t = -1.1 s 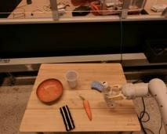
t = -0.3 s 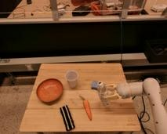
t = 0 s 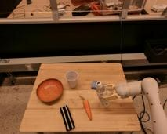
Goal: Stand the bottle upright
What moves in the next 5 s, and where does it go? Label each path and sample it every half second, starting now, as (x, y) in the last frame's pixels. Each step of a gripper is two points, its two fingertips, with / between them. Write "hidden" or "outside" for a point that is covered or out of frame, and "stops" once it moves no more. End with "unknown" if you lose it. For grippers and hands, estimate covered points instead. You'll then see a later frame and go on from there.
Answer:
clear plastic bottle: (102, 95) (101, 95) (101, 96) (102, 98) (101, 98) (101, 99) (101, 100) (102, 101) (102, 101) (102, 101) (103, 102)
robot's right gripper: (102, 95)/(102, 96) (100, 95)/(101, 96) (101, 96)/(101, 97) (101, 97)/(101, 99) (101, 97)/(101, 99) (100, 98)/(100, 100) (100, 96)/(101, 104) (101, 98)/(102, 102) (100, 96)/(102, 105) (100, 94)/(103, 108) (100, 92)/(104, 110)

